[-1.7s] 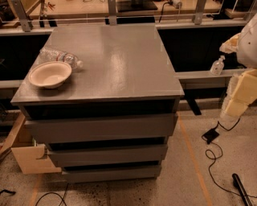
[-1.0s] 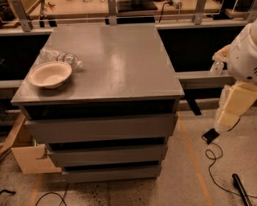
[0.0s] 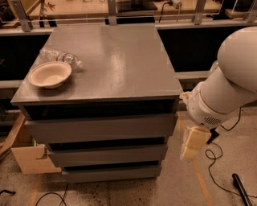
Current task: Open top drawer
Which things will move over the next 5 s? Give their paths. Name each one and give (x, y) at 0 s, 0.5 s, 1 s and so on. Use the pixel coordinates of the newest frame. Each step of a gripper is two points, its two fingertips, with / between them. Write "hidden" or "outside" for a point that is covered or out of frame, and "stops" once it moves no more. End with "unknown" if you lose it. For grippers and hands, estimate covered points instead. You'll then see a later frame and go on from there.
gray drawer: (101, 122) (101, 122) (101, 122) (101, 122) (101, 122) (101, 122) (101, 122) (101, 122) (101, 123) (101, 125) (101, 130)
robot gripper with yellow fingers: (180, 96)/(185, 159) (178, 100)/(182, 162) (173, 105)/(176, 165) (164, 110)/(167, 166) (152, 110)/(156, 164) (147, 109)/(150, 160) (141, 108)/(145, 156) (137, 108)/(141, 152) (138, 112)/(139, 148) (138, 117)/(138, 141) (139, 125)/(139, 142)

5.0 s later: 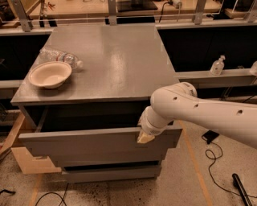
gray drawer: (101, 130) (101, 130) (101, 132) (100, 134) (100, 134) (100, 132) (100, 132) (100, 132) (100, 135) (100, 141) (99, 145)
robot gripper with yellow fingers: (139, 125)/(139, 142) (139, 126)/(140, 143) (140, 130)/(141, 147) (141, 133)/(143, 150) (141, 133)/(143, 149) (142, 119)/(146, 158) (142, 115)/(147, 164) (143, 120)/(148, 166) (149, 131)/(151, 164) (154, 146)/(155, 165) (156, 155)/(157, 171)

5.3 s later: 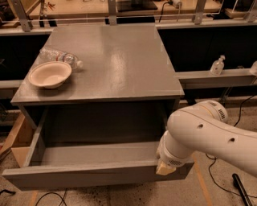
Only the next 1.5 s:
robot gripper with yellow fingers: (157, 157)/(158, 173) (158, 157)/(158, 174) (158, 157)/(159, 174) (165, 132)/(168, 180)

